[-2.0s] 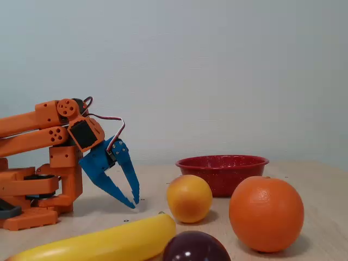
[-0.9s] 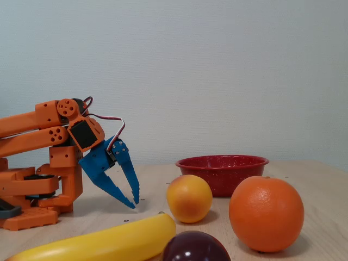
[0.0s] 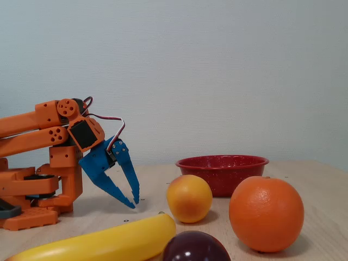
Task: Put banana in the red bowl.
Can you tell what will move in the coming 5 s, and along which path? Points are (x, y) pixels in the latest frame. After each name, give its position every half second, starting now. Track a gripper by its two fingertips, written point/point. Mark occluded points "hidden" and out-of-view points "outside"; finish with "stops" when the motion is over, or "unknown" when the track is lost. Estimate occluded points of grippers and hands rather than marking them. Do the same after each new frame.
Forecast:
gripper: (129, 212)/(129, 212) (127, 213)/(127, 213) (124, 200)/(124, 200) (128, 180)/(128, 180) (106, 177)/(113, 176) (85, 195)/(121, 200) (91, 216)/(143, 228) (96, 227)/(154, 242) (96, 249)/outside (105, 260)/outside (106, 260)/outside

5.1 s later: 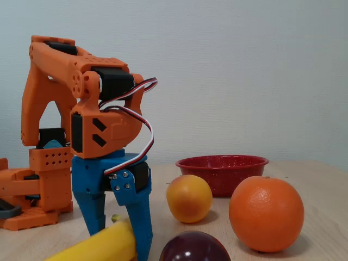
yellow banana: (95, 250) (87, 246) (97, 197) (135, 142) (179, 118) (202, 111) (214, 115) (213, 130) (212, 145) (208, 152) (200, 156)
gripper: (106, 260)/outside (100, 250)/(129, 258) (105, 216)/(136, 220) (144, 157)/(175, 153) (174, 141)/(199, 136) (195, 118)/(210, 111) (206, 125)/(215, 119) (202, 141)/(209, 135) (203, 151)/(209, 147) (201, 159)/(205, 155) (199, 158)/(205, 152)

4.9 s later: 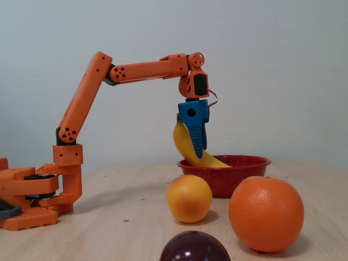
gripper: (199, 158)/(206, 152) (208, 125)/(211, 119) (214, 97)/(214, 97) (226, 81)/(226, 81) (184, 133)/(184, 133) (164, 161)/(164, 161) (152, 184)/(152, 184) (143, 204)/(143, 204) (132, 212)/(132, 212) (128, 214)/(128, 214) (128, 214)/(128, 214)

